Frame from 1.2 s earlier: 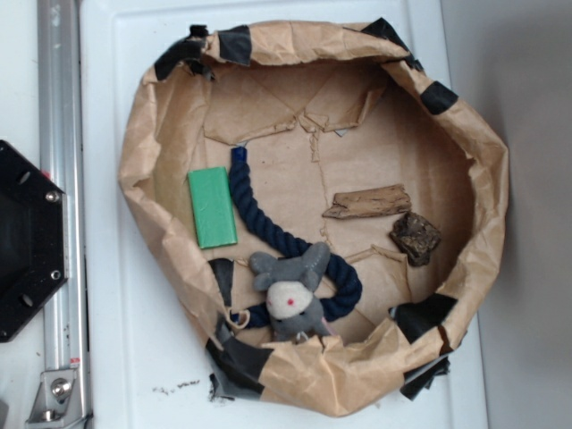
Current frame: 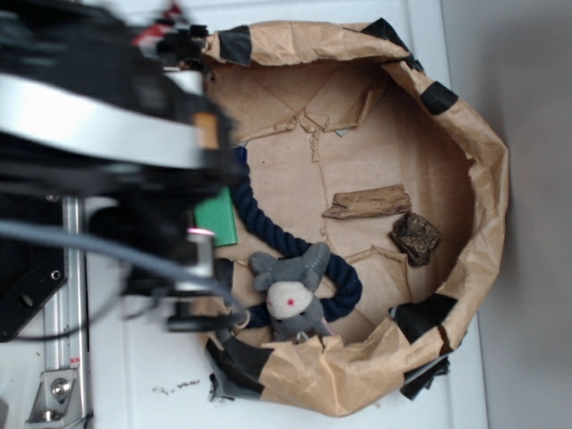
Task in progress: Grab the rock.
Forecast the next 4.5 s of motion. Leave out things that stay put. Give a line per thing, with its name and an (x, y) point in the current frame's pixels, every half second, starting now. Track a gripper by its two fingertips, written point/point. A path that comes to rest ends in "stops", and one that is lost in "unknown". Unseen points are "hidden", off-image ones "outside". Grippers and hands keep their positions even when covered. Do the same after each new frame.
dark brown rock: (416, 238) (416, 238) hidden hidden hidden hidden (396, 223) hidden hidden hidden
brown piece of wood: (369, 202) hidden hidden hidden hidden (349, 197) (349, 197) hidden hidden hidden
robot's right gripper: (212, 145)/(212, 257) (337, 163)/(328, 258) (404, 203)/(387, 286) (432, 227)/(416, 302) (413, 225)/(404, 286) (351, 180)/(352, 217) (334, 164)/(335, 222) (390, 185)/(371, 266) (412, 215)/(392, 277) (400, 216)/(383, 269)

